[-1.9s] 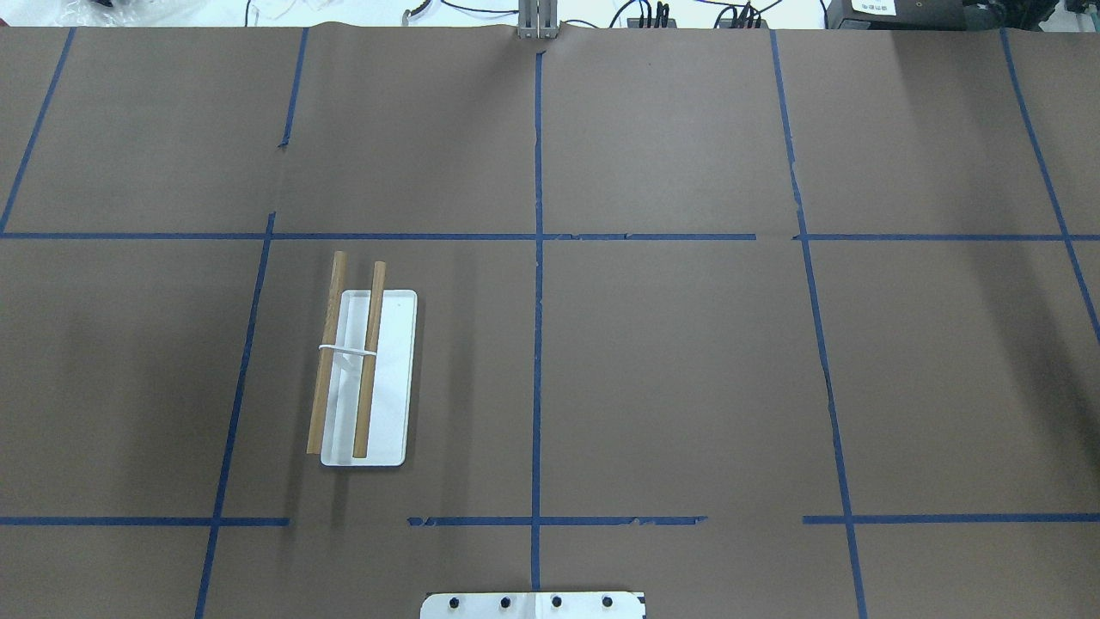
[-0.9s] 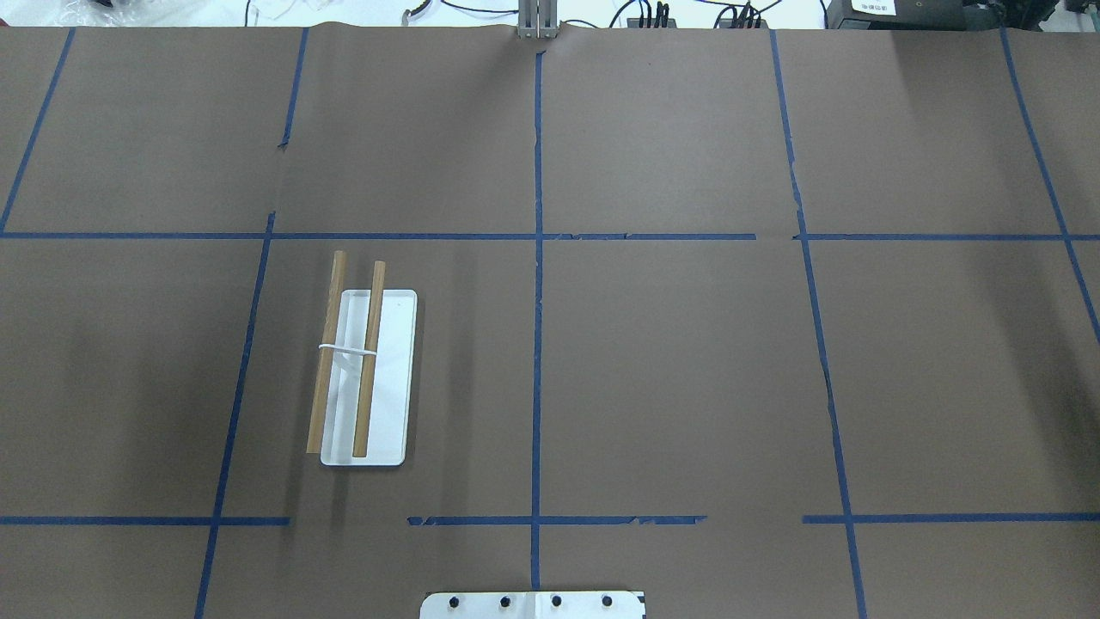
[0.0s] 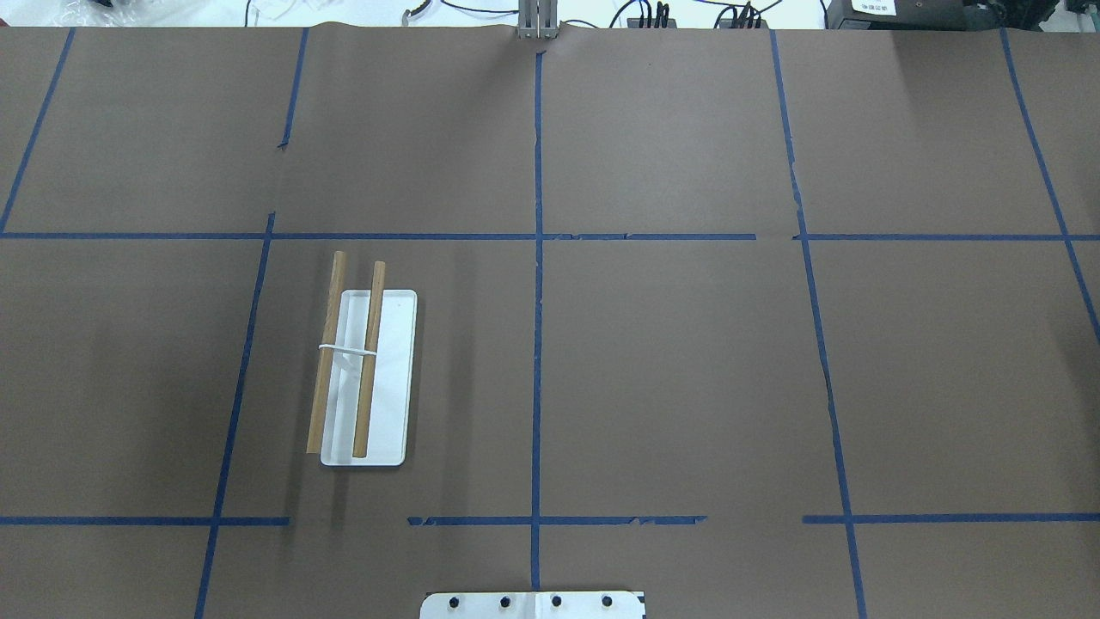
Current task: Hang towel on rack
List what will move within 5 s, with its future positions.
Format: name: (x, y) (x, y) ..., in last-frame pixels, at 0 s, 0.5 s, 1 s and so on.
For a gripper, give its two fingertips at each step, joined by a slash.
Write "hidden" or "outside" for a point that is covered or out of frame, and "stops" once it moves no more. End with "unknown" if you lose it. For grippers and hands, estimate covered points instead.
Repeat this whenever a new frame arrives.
purple towel: hidden hidden hidden hidden hidden (1026, 245) (849, 189) (658, 181) (537, 203) (513, 227) (505, 241)
robot's left gripper: outside outside outside outside outside outside outside (103, 123)/(156, 113) (255, 157)/(307, 125) (383, 202)/(437, 152) (453, 210)/(507, 153)
robot's right gripper: outside outside outside outside outside outside (858, 144)/(859, 145) (657, 139)/(658, 140) (537, 173)/(539, 173) (516, 193)/(518, 194) (508, 203)/(510, 204)

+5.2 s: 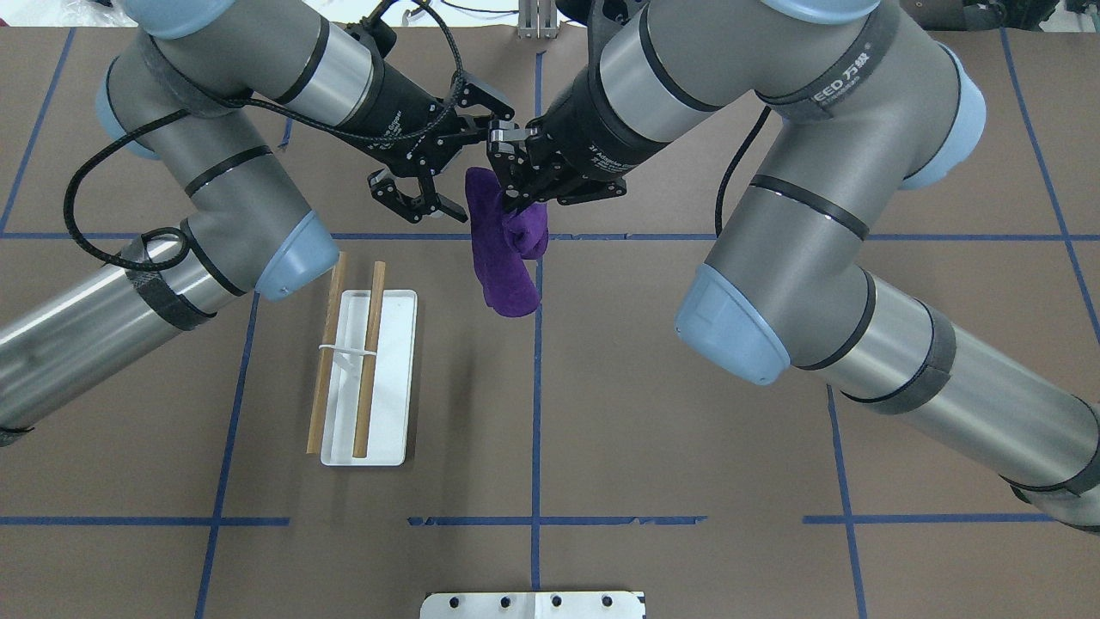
purple towel: (505, 241) (511, 246) (520, 251) (522, 251) (521, 251) (469, 287) (384, 316) (360, 329) (340, 341) stops
robot's left gripper: (466, 214)/(521, 158) (482, 215)/(533, 163) (491, 211)/(535, 165) (520, 198)/(524, 194) (524, 196)/(525, 195) (489, 223)/(490, 222) (397, 275)/(398, 274) (337, 305)/(338, 304) (322, 306)/(323, 305) (294, 305)/(317, 287) (211, 269)/(248, 243)
robot's right gripper: (508, 203)/(509, 204) (518, 210)/(519, 210) (522, 214)/(524, 215) (523, 216)/(525, 216) (532, 216)/(542, 218) (562, 205)/(632, 222) (590, 188)/(665, 210) (604, 184)/(678, 206) (607, 184)/(680, 207) (624, 186)/(696, 208) (715, 183)/(783, 201)

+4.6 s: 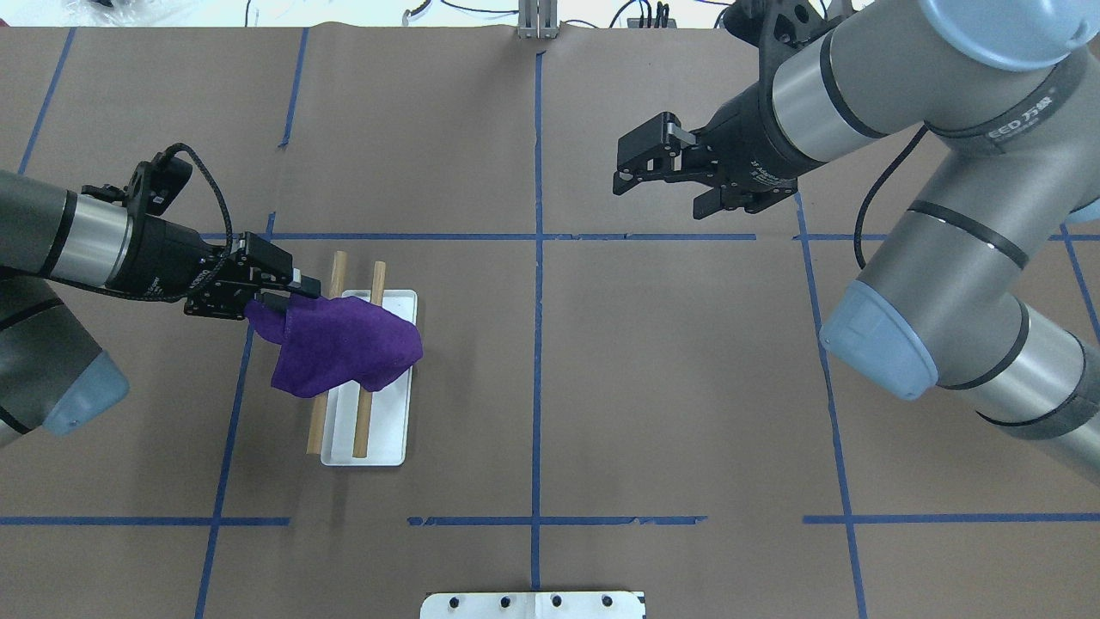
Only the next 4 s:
robot's left gripper: (280, 298)/(310, 274) (184, 260)/(222, 238) (16, 191)/(66, 195) outside outside outside outside outside outside
robot's right gripper: (637, 186)/(708, 208) (750, 182)/(817, 197) (942, 182)/(1007, 189) outside outside outside outside outside outside

